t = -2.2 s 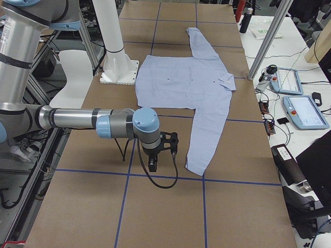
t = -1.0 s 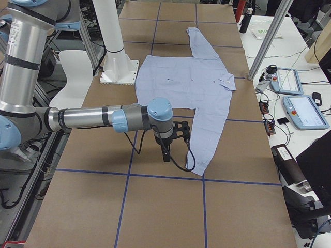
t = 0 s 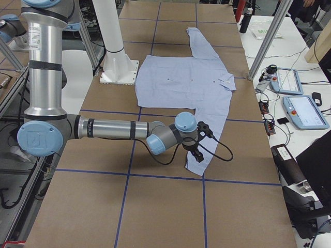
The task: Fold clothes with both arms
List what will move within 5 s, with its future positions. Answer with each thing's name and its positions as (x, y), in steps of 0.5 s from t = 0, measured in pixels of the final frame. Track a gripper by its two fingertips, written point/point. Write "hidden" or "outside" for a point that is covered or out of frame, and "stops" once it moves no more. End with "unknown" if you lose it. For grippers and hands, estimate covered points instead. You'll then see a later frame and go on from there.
light blue long-sleeved shirt: (191, 91) (191, 91) (191, 91) (191, 91) (191, 91) (191, 91) (191, 91) (190, 90) (190, 89) (189, 86) (187, 82)
robot's right gripper: (187, 147)/(197, 160) (183, 155)/(195, 165) (186, 159)/(197, 168) (189, 161)/(200, 168) (188, 161)/(198, 169) (185, 161)/(195, 169) (187, 163)/(193, 167) (190, 162)/(190, 162) (198, 144)/(198, 144) (210, 105)/(210, 105) (212, 73)/(212, 73)

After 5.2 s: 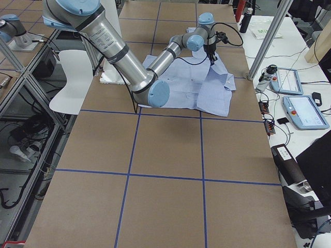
robot's right gripper: (212, 65)/(212, 65) (207, 57)/(207, 57) (207, 51)/(208, 54) (207, 51)/(210, 58) (209, 59)/(210, 68) (206, 66)/(206, 75) (204, 69)/(203, 77) (205, 69)/(205, 73) (204, 65)/(204, 67) (200, 59)/(200, 65) (201, 56)/(201, 64)

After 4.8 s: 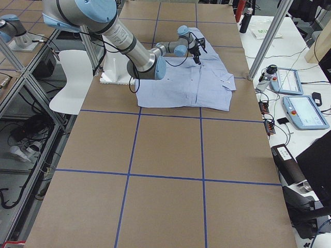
robot's left gripper: outside outside outside/(192, 1) (197, 8)/(194, 12) (195, 17)/(194, 21) (193, 24)/(192, 27) (192, 27)/(192, 30) (192, 28)/(191, 31) (191, 30)/(190, 32) stops
robot's right gripper: (200, 56)/(200, 64) (200, 55)/(200, 62) (198, 66)/(200, 75) (195, 82)/(200, 92) (191, 109)/(199, 121) (185, 119)/(193, 133) stops

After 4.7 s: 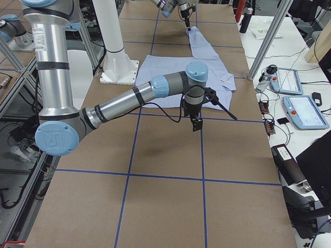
robot's left gripper: (190, 31)/(190, 32) (192, 32)/(192, 32) (202, 36)/(202, 37) (205, 40)/(205, 40) (209, 42)/(209, 43) (208, 49)/(209, 49) (202, 63)/(204, 65) (197, 70)/(202, 73) (193, 67)/(195, 71) (191, 52)/(190, 56) (190, 42)/(188, 46)
robot's right gripper: (186, 117)/(194, 130) (186, 117)/(194, 130) (185, 117)/(193, 130) (185, 117)/(193, 131) (185, 117)/(193, 131) (185, 117)/(193, 130) (185, 117)/(193, 130) (185, 116)/(193, 130) (190, 109)/(196, 123) (202, 94)/(206, 107) (210, 87)/(212, 98)

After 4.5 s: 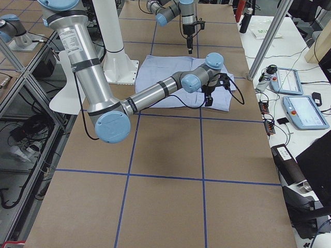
robot's left gripper: (191, 51)/(190, 55) (190, 42)/(188, 45) (189, 41)/(187, 44) (189, 41)/(187, 44) (189, 41)/(187, 44) (189, 41)/(187, 44) (189, 41)/(187, 45) (189, 42)/(187, 45) (189, 42)/(187, 45) (185, 38)/(182, 42) (177, 36)/(175, 40)
robot's right gripper: (203, 93)/(206, 106) (211, 87)/(212, 98) (208, 86)/(208, 94) (205, 88)/(205, 94) (204, 90)/(204, 93) (208, 93)/(208, 93) (210, 95)/(210, 95) (208, 98)/(208, 98) (207, 93)/(207, 97) (194, 81)/(193, 92) (171, 82)/(168, 93)

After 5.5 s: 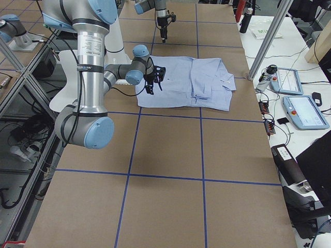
robot's left gripper: (166, 41)/(164, 44) (157, 47)/(156, 50) (154, 50)/(153, 54) (152, 54)/(150, 57) (152, 55)/(150, 58) stops
robot's right gripper: (156, 83)/(152, 94) (152, 83)/(148, 93) (152, 83)/(148, 93) (152, 83)/(148, 93) (151, 83)/(148, 94) (151, 83)/(148, 94) (151, 83)/(148, 94) (151, 83)/(148, 94) (151, 84)/(147, 94) (151, 84)/(147, 95) (148, 90)/(144, 101)

